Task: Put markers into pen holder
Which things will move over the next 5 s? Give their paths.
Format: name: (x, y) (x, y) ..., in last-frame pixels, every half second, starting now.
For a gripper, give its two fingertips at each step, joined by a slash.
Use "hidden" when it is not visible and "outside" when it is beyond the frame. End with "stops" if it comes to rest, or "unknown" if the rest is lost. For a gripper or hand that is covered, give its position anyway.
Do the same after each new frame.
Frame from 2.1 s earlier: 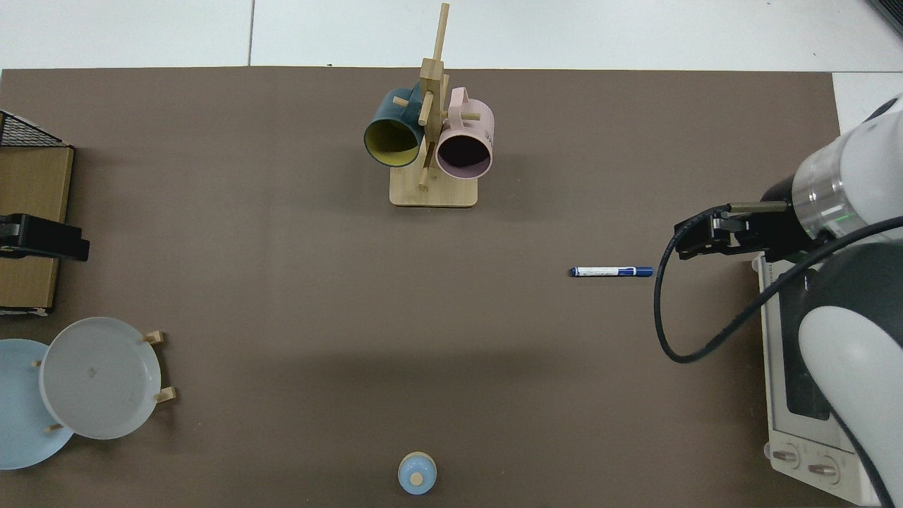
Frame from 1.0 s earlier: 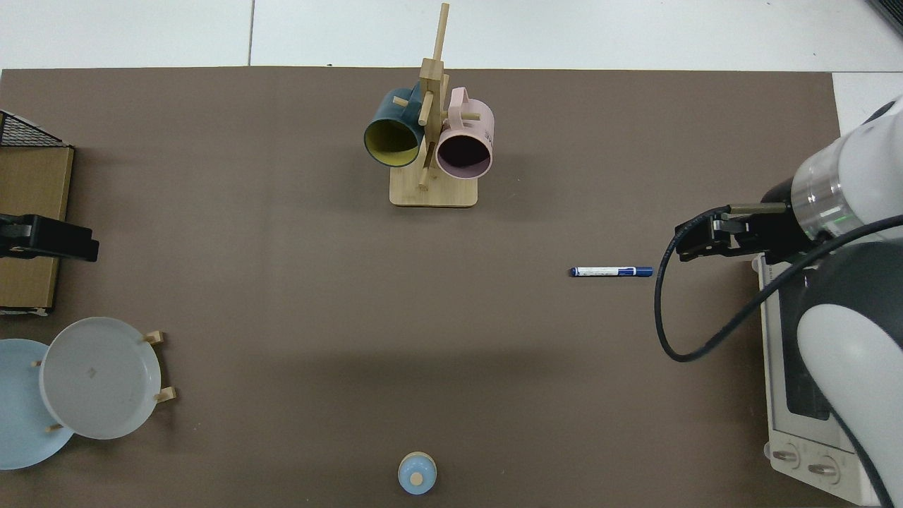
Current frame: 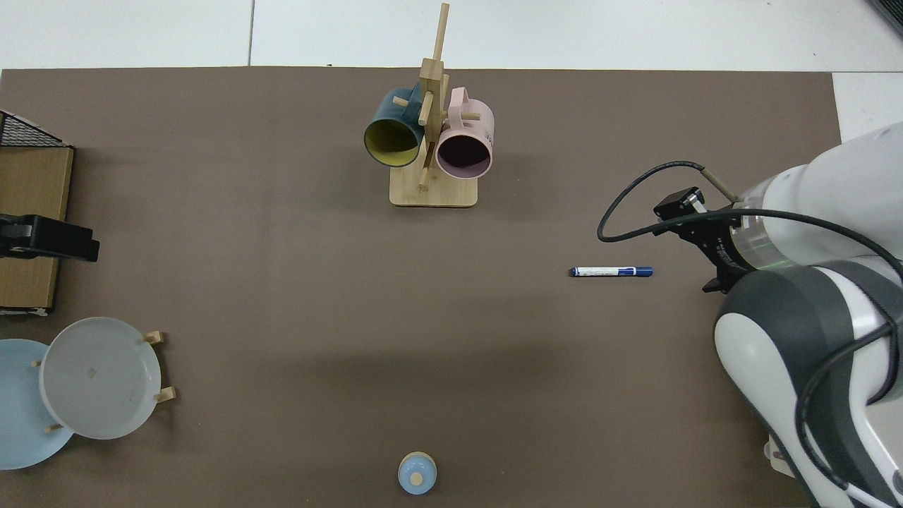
blue and white marker: (611, 271) (611, 271) (611, 271) (611, 271) (611, 270) (610, 266) (613, 266) (630, 259) (656, 265) (641, 291) (537, 304)
robot's left gripper: (92, 251)/(6, 248) (93, 251)/(7, 248) (93, 252)/(7, 249) (94, 254)/(8, 251) (96, 256)/(10, 252) (97, 257)/(11, 253) (101, 257)/(15, 253) (106, 261)/(21, 256) (136, 269)/(53, 255) (146, 269)/(69, 242) (221, 269)/(156, 222)
robot's right gripper: (687, 289)/(648, 236) (659, 276)/(640, 221) (643, 277)/(628, 230) (628, 285)/(614, 239) (624, 288)/(613, 247) (617, 272)/(614, 264) (618, 267)/(616, 259) (641, 265)/(638, 255) (674, 280)/(669, 268) (641, 294)/(636, 282) (549, 306)/(544, 294)

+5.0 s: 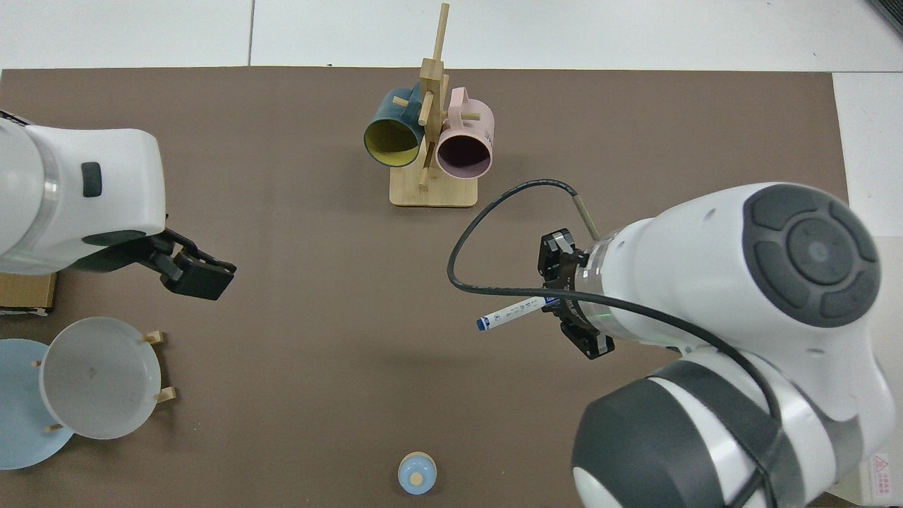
blue and white marker: (533, 305) (485, 290) (457, 281) (445, 278) (437, 279) (435, 279) (435, 279) (435, 278) (428, 275) (411, 264) (328, 257)
robot's left gripper: (224, 270)/(161, 223) (336, 294)/(296, 228) (399, 315)/(373, 252) (429, 307)/(404, 246) (441, 310)/(422, 259) (450, 306)/(435, 266) (448, 299)/(437, 269) (442, 290)/(438, 276) (430, 282)/(426, 268) (396, 272)/(389, 260) (327, 270)/(318, 259)
robot's right gripper: (547, 307)/(542, 295) (495, 294)/(492, 281) (471, 285)/(469, 272) (458, 286)/(456, 273) (450, 291)/(448, 279) (451, 291)/(449, 278) (455, 288)/(453, 276) (454, 289)/(452, 276) (469, 292)/(463, 257) (541, 304)/(508, 242) (656, 268)/(602, 227)

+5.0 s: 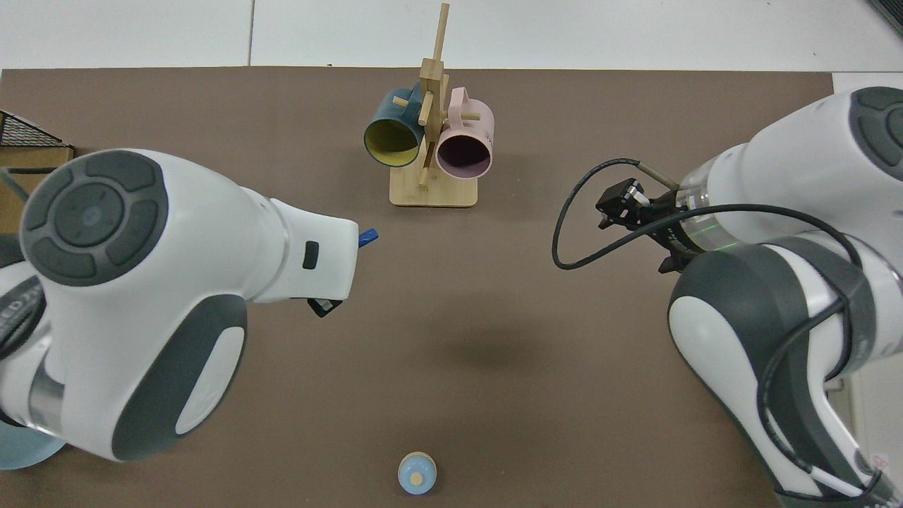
blue and white marker: (325, 257) (252, 241) (110, 204) (20, 183) hidden hidden hidden hidden hidden hidden hidden
robot's left gripper: (323, 269)/(314, 258) (220, 239)/(210, 229) (97, 218)/(86, 205) outside outside outside outside outside outside outside outside
robot's right gripper: (660, 267)/(605, 227) (722, 258)/(655, 235) (743, 273)/(668, 259) (742, 279)/(666, 267) (747, 301)/(669, 289) (746, 305)/(669, 303) stops

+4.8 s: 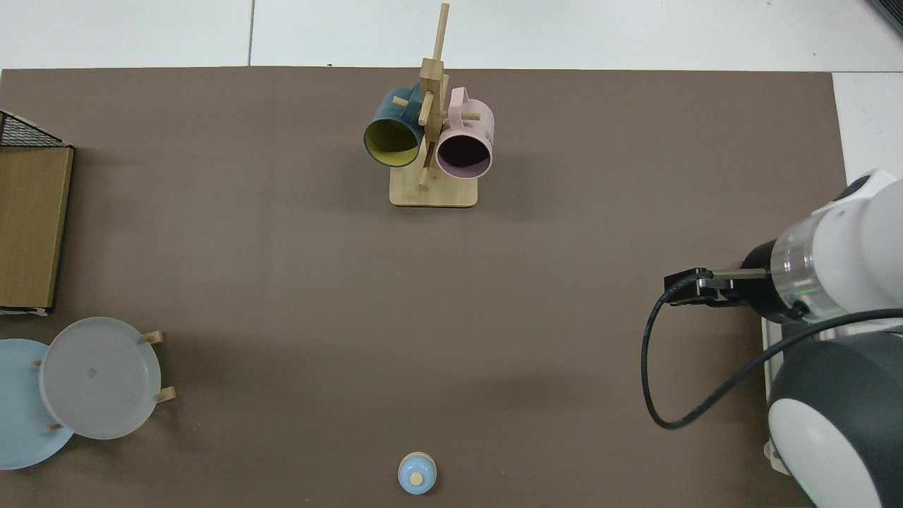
robot's left gripper: outside outside outside outside outside outside outside outside outside outside (52, 249)/outside

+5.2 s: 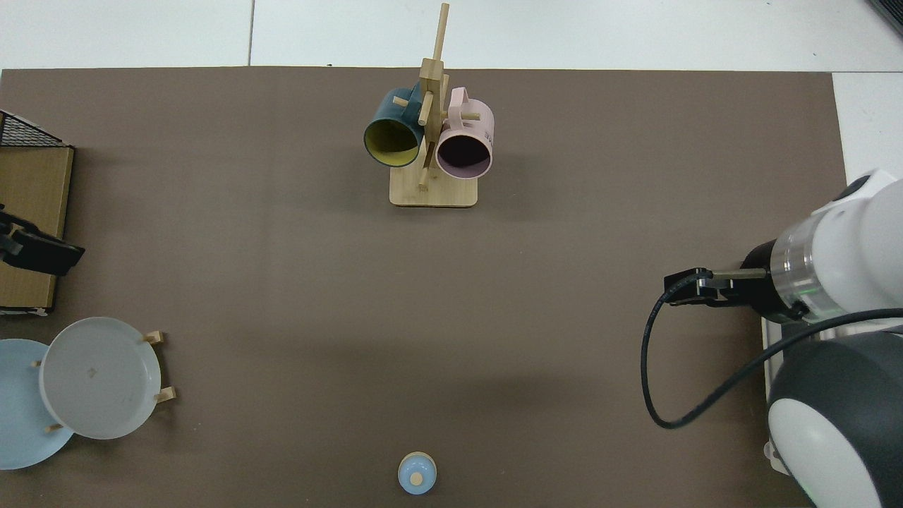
robot's left gripper: (78, 255)/(2, 217) (109, 265)/(29, 241) (120, 271)/(38, 248) (120, 271)/(38, 248) (120, 271)/(38, 248) (119, 271)/(38, 249) (118, 272)/(36, 249) (116, 271)/(33, 249) (101, 269)/(15, 252) (103, 270)/(17, 257) (103, 271)/(17, 262)
robot's right gripper: (746, 303)/(670, 300) (746, 303)/(670, 300) (763, 272)/(688, 266) (783, 262)/(703, 256) (772, 248)/(693, 242) (777, 265)/(697, 259) stops

